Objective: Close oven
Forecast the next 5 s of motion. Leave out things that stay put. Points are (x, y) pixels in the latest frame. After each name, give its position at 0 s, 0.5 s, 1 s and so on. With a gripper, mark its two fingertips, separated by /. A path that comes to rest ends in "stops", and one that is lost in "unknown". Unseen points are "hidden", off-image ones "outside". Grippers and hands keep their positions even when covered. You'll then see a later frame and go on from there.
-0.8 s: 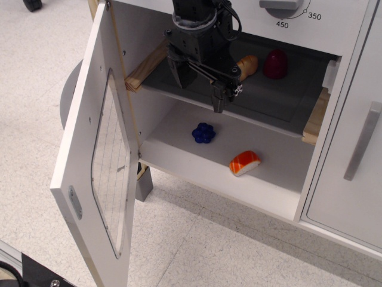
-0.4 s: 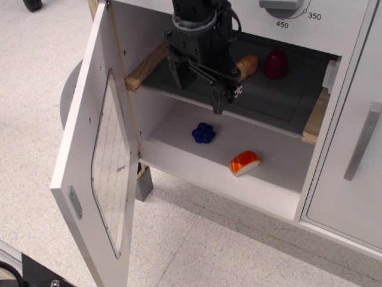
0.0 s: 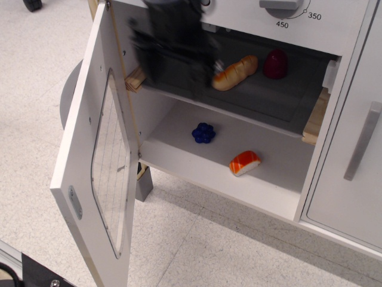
white oven door with window: (105, 160) (105, 160) (105, 160) (116, 161) (135, 162) (170, 153) (183, 148) (184, 147) (184, 147) (189, 144) (200, 134)
black robot gripper: (153, 81)/(197, 97) (80, 56)/(129, 70) (53, 77)/(103, 89) (65, 92)/(116, 100) (101, 104)/(155, 105) (153, 95)/(208, 93) (175, 74)/(231, 72) (147, 65)/(203, 66) (154, 116)/(203, 130) (184, 145)/(226, 164) (210, 141)/(252, 156)

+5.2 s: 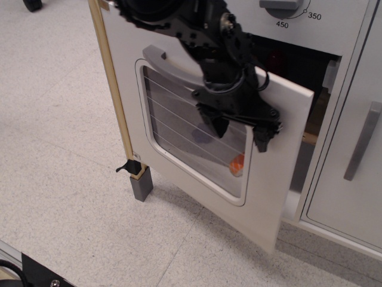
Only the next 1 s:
white oven door with window: (205, 129) (215, 117) (217, 115)
black robot gripper: (220, 138)/(262, 152) (243, 119)/(284, 130) (245, 126)/(286, 137)

